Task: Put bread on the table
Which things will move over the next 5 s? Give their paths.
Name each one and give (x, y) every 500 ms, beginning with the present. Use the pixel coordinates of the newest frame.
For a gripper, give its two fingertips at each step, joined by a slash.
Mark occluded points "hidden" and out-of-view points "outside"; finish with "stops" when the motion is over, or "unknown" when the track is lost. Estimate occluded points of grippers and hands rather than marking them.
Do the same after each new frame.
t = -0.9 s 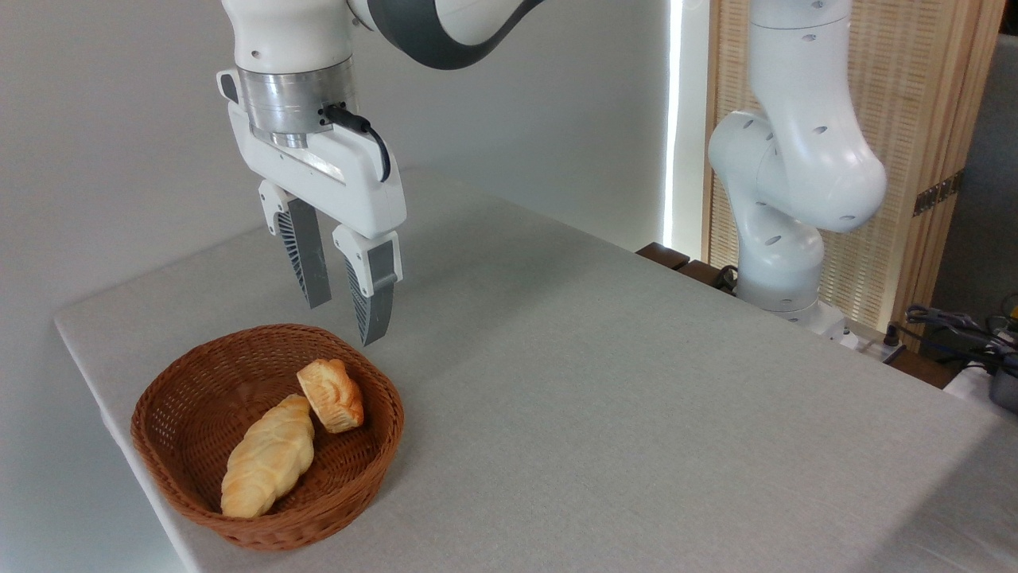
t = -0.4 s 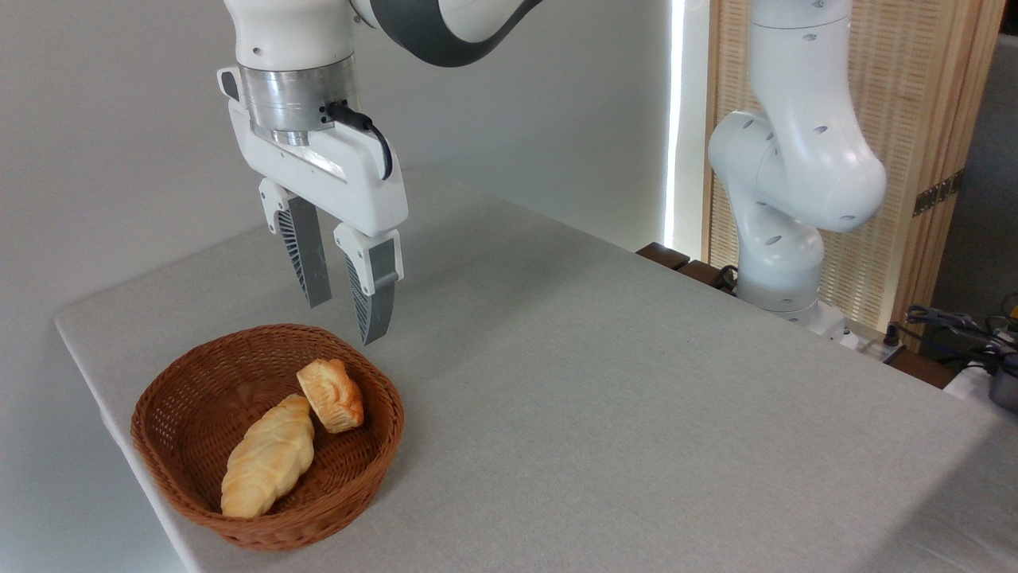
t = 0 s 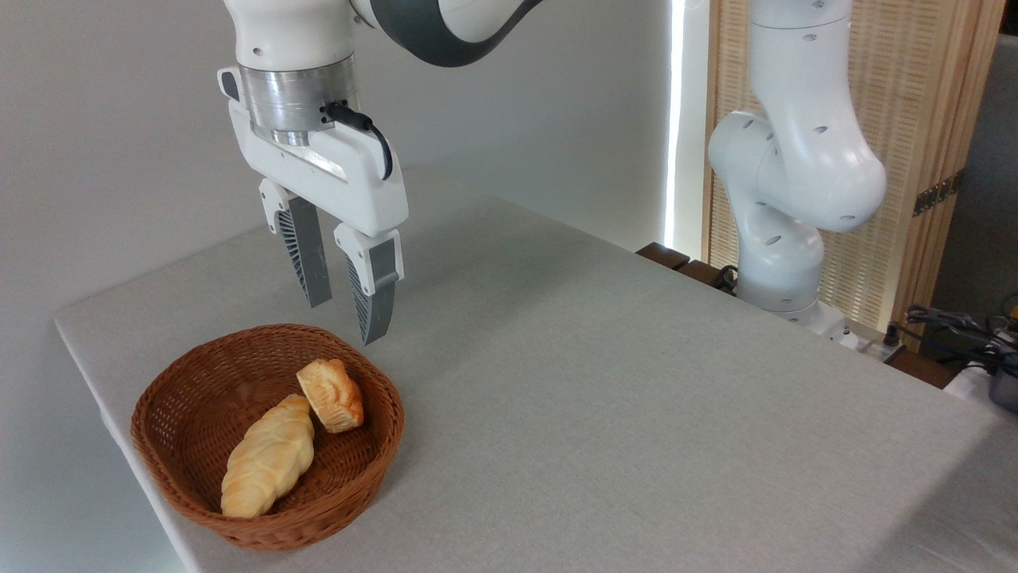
small square bread pastry: (331, 395) (331, 395) (331, 395) (331, 395) (327, 392) (322, 394) (320, 348) (389, 329) (412, 337) stops
robot gripper: (320, 302)/(374, 341) (320, 302)/(374, 341) (307, 317)/(354, 357) (308, 360)/(347, 396) (314, 380)/(346, 411) (317, 385)/(336, 402) (317, 335)/(334, 352) (384, 319)/(404, 334) (405, 324)/(426, 341) (377, 298)/(409, 329) (341, 295)/(385, 333)

